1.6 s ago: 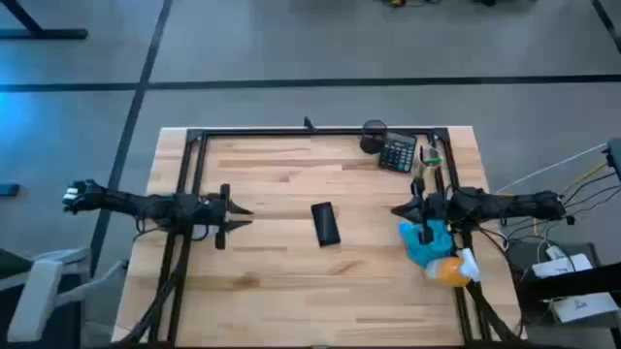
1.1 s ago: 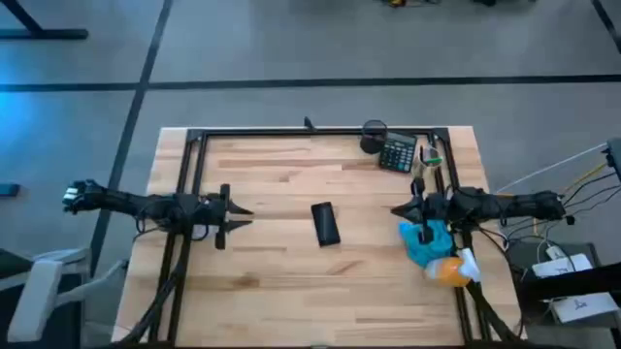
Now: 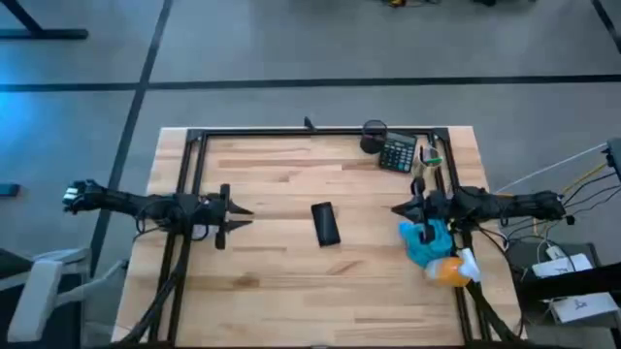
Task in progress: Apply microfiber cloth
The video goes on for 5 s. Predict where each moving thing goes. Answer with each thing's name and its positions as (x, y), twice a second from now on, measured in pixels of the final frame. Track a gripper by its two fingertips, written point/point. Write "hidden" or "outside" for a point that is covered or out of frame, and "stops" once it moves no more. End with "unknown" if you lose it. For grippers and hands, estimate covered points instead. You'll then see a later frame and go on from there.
smartphone with pink case: (325, 224) (325, 224) (325, 224) (325, 224) (325, 224) (325, 224) (324, 224) (321, 224) (319, 224) (315, 224) (312, 224)
left gripper: (254, 213)/(253, 221) (262, 210)/(262, 220) (270, 207)/(271, 218) (278, 205)/(279, 217) (301, 209)/(301, 227) (312, 216)/(310, 234) (314, 222)/(311, 240) (315, 223)/(312, 240) (316, 222)/(313, 240) (319, 220)/(315, 238) (318, 219)/(314, 235)
right gripper: (391, 208)/(391, 211) (378, 211)/(378, 214) (365, 214)/(365, 217) (352, 216)/(352, 219) (348, 213)/(351, 224) (341, 215)/(346, 230) (331, 219)/(336, 234) (324, 220)/(328, 234) (322, 219)/(326, 231) (322, 212)/(325, 224) (319, 211)/(321, 223)

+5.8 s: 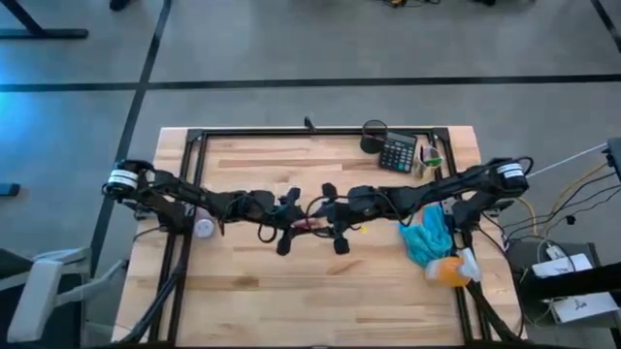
smartphone with pink case: (308, 224) (305, 225) (304, 223) (302, 221) (300, 220) (298, 217) (300, 204) (308, 201) stops
left gripper: (311, 218)/(310, 231) (305, 221)/(304, 231) (297, 216)/(295, 225) (302, 215)/(301, 222) (299, 213)/(299, 220) (298, 210)/(298, 215) (302, 197)/(304, 202) (310, 194)/(312, 199) (312, 195)/(314, 200) (311, 196)/(313, 201) (309, 198)/(310, 203)
right gripper: (310, 216)/(311, 230) (307, 220)/(309, 227) (305, 218)/(305, 224) (306, 215)/(306, 221) (312, 211)/(312, 219) (328, 205)/(328, 214) (385, 188)/(388, 205) (421, 192)/(425, 211) (442, 214)/(457, 233) (448, 230)/(463, 247) (451, 244)/(464, 258)

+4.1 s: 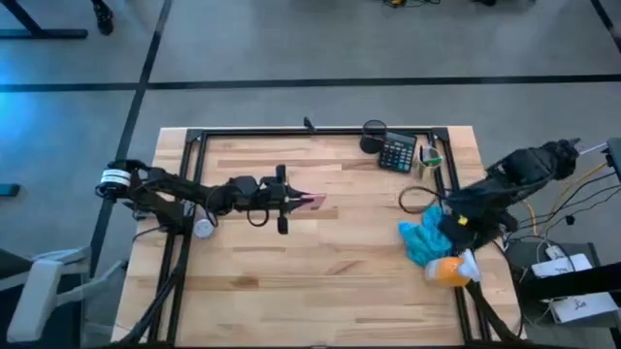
smartphone with pink case: (310, 202) (309, 203) (307, 205) (305, 207) (298, 203) (291, 198) (288, 196) (285, 193) (276, 183) (263, 186) (265, 186)
orange spray bottle: (452, 269) (450, 270) (448, 270) (445, 270) (394, 246) (352, 226) (327, 219) (314, 220) (306, 218) stops
left gripper: (312, 195)/(314, 200) (310, 196)/(312, 201) (309, 198)/(310, 203) (307, 200)/(308, 205) (301, 196)/(303, 200) (294, 191)/(296, 195) (291, 189)/(293, 193) (289, 186)/(291, 190) (279, 177)/(281, 180) (267, 177)/(270, 181) (266, 177)/(268, 181)
right gripper: (446, 219)/(463, 238) (449, 233)/(463, 249) (452, 246)/(464, 260) (454, 260)/(465, 271) (403, 231)/(413, 242) (359, 209)/(369, 220) (332, 197)/(343, 209) (317, 190)/(332, 206) (308, 196)/(323, 210) (302, 205)/(320, 220) (326, 199)/(336, 212)

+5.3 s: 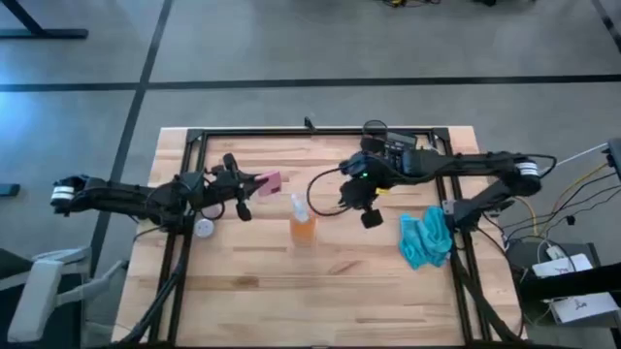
smartphone with pink case: (267, 184) (266, 174) (266, 172) (269, 171) (272, 171) (275, 171) (279, 166) (288, 162) (283, 155) (286, 153) (286, 149)
orange spray bottle: (303, 222) (303, 222) (303, 222) (302, 222) (301, 222) (300, 222) (295, 218) (292, 211) (291, 209) stops
left gripper: (267, 175)/(269, 179) (266, 164)/(268, 168) (266, 162)/(268, 166) (268, 163)/(270, 166) (270, 163)/(273, 167) (272, 164)/(275, 168) (282, 160)/(284, 165) (292, 157)/(292, 163) (284, 147)/(285, 151) (286, 145)/(287, 148) (286, 141)/(287, 144)
right gripper: (340, 195)/(342, 207) (316, 195)/(320, 202) (299, 187)/(313, 207) (294, 192)/(308, 213) (289, 197)/(302, 219) (284, 201)/(297, 224) (286, 190)/(291, 219) (288, 182)/(287, 210) (290, 179)/(286, 208) (290, 179)/(285, 207) (291, 185)/(285, 204)

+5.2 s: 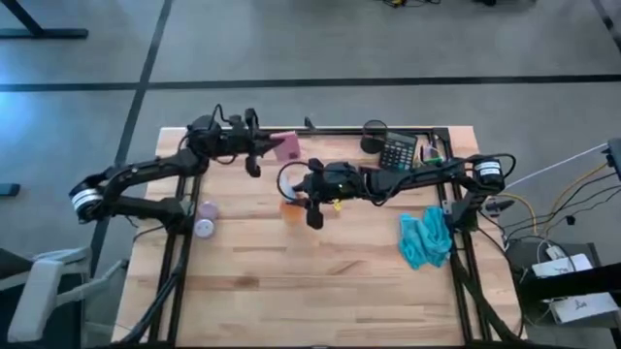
smartphone with pink case: (284, 146) (279, 148) (276, 149) (273, 149) (272, 149) (272, 150) (273, 151) (273, 148) (269, 147) (264, 162) (265, 190)
left gripper: (283, 138)/(284, 141) (280, 142)/(282, 146) (278, 149)/(280, 153) (276, 156)/(278, 160) (277, 162)/(280, 166) (283, 167)/(286, 171) (284, 167)/(287, 171) (283, 164)/(286, 168) (277, 161)/(280, 165) (269, 175)/(272, 179) (269, 203)/(271, 207)
right gripper: (291, 188)/(286, 203) (291, 184)/(289, 209) (290, 182)/(290, 210) (289, 180)/(291, 210) (288, 179)/(291, 209) (288, 179)/(290, 209) (288, 180)/(289, 208) (289, 184)/(292, 204) (289, 177)/(293, 204) (302, 164)/(304, 195) (312, 189)/(312, 218)

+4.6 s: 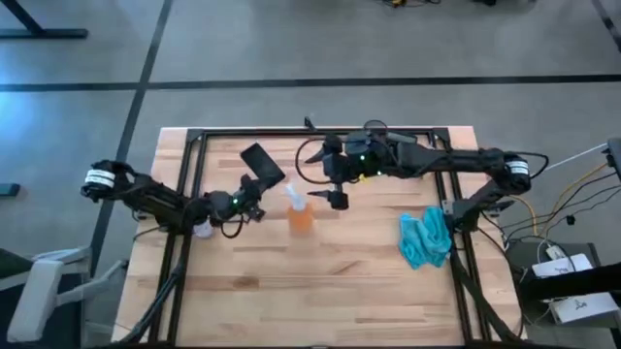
smartphone with pink case: (263, 166) (266, 196) (269, 226) (278, 225) (285, 232) (291, 244) (296, 255) (306, 265) (312, 271) stops
orange spray bottle: (299, 212) (299, 211) (300, 210) (303, 210) (308, 208) (313, 207) (319, 205) stops
teal microfiber cloth: (426, 238) (426, 238) (426, 238) (426, 238) (426, 239) (425, 243) (424, 246) (386, 258) (344, 265) (329, 264) (322, 264)
left gripper: (268, 178)/(271, 182) (269, 209)/(271, 213) (271, 239)/(272, 243) (281, 237)/(282, 241) (288, 244)/(289, 248) (293, 257)/(293, 261) (298, 270)/(297, 273) (307, 278)/(306, 281) (313, 283)/(312, 285) stops
right gripper: (305, 162)/(307, 193) (314, 196)/(314, 224) (323, 231)/(321, 256) (351, 236)/(357, 253) (372, 239)/(381, 251) (389, 241)/(395, 249) (406, 242)/(410, 247) (379, 250)/(382, 254) (337, 259)/(340, 263) (319, 262)/(320, 266) (310, 263)/(311, 267)

